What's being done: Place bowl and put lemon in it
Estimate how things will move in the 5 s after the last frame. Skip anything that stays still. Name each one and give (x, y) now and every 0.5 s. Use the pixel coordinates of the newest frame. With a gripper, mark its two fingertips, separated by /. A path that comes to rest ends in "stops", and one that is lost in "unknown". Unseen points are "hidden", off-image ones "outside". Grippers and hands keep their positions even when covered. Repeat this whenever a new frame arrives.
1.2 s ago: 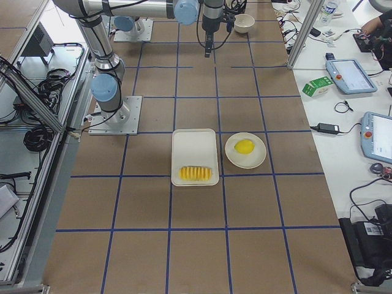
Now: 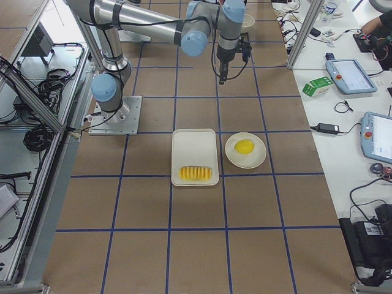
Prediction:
yellow lemon: (244, 146) (244, 146) (244, 146) (244, 146) (244, 146) (244, 142) (242, 126) (240, 110) (238, 93) (234, 76) (228, 59)
cream bowl: (244, 23) (244, 23) (244, 23) (243, 24) (242, 24) (241, 25) hidden hidden hidden (217, 59) (217, 59)
left gripper: (221, 84)/(224, 75) (231, 107)/(232, 98) (240, 130)/(241, 121) (245, 146)/(246, 136) (245, 152)/(246, 142) (244, 150)/(245, 140) (242, 133)/(243, 124) (239, 117)/(242, 108) (236, 100)/(239, 91) (232, 83)/(235, 74) (226, 65)/(229, 58)
right gripper: outside outside (240, 22)/(241, 17) (240, 22)/(241, 17) (240, 22)/(241, 18) (237, 24)/(237, 21) (227, 31)/(227, 28) (217, 39)/(217, 36) outside outside outside

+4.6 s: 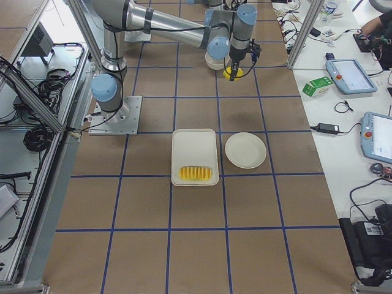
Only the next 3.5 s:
yellow lemon: (233, 73) (227, 57) (224, 54) (221, 54) (219, 55) (218, 57) stops
left gripper: (232, 80)/(235, 72) (225, 63)/(229, 56) (222, 61)/(225, 53) (220, 60)/(221, 53) (218, 60)/(219, 52) (221, 58)/(221, 51) (223, 57)/(224, 49) (216, 58)/(217, 50)

